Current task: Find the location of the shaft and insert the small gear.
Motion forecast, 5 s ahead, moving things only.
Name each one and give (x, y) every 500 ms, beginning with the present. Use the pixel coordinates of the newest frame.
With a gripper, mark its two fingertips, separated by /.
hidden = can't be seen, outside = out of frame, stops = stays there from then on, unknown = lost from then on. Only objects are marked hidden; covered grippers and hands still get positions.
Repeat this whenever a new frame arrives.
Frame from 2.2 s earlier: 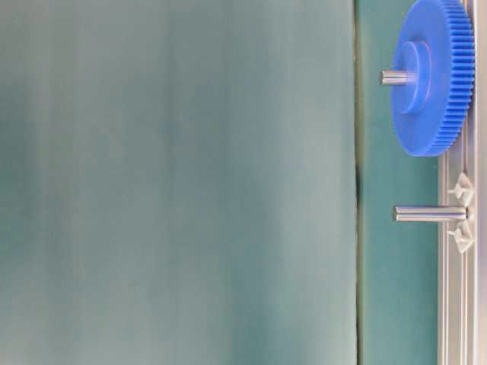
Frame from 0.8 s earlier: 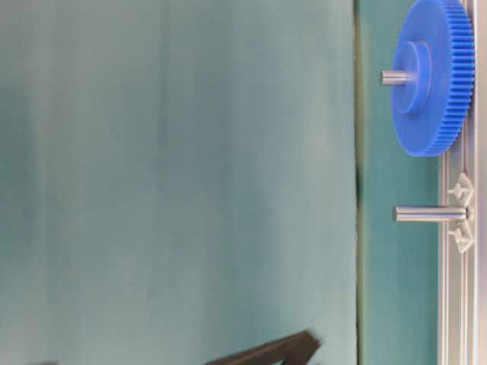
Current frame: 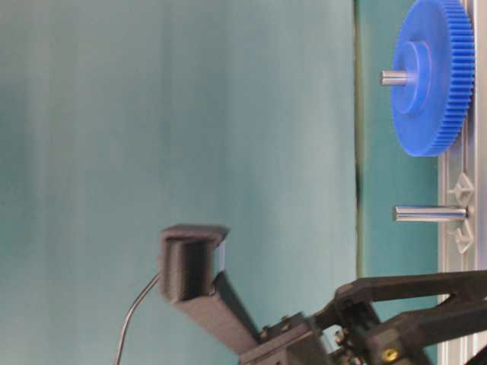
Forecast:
small blue gear: hidden hidden hidden hidden hidden hidden (395, 261) (394, 232) (393, 218) (393, 226) (393, 226)
black robot gripper: outside outside outside outside outside outside (393, 264)/(375, 247) (393, 234)/(376, 221) (394, 219)/(377, 208) (394, 230)/(377, 217) (394, 230)/(377, 217)

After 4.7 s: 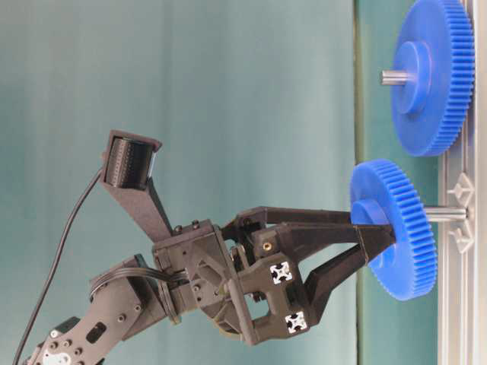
small blue gear: (393, 230) (393, 224) (392, 219) (392, 214) (392, 214) (392, 214) (389, 214) (401, 214) (416, 214) (428, 214) (428, 214)
black robot gripper: (394, 235)/(377, 221) (394, 227)/(377, 215) (393, 219)/(377, 208) (385, 210)/(367, 200) (346, 194)/(323, 187) (311, 208)/(297, 203) (352, 214)/(345, 210) (370, 213)/(365, 210) (378, 212)/(372, 209) (365, 210)/(359, 207) (285, 227)/(279, 224)

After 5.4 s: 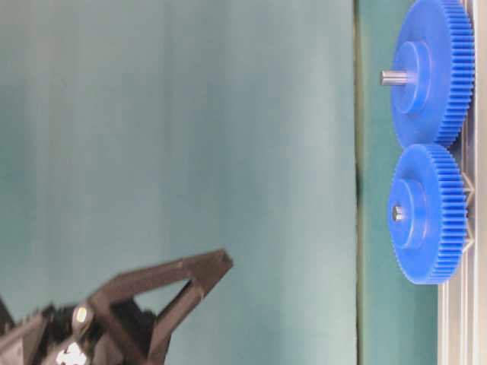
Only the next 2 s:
black robot gripper: (231, 262)/(226, 255) (241, 305)/(237, 293) (251, 348)/(247, 331) (253, 357)/(250, 338) (253, 357)/(250, 338)

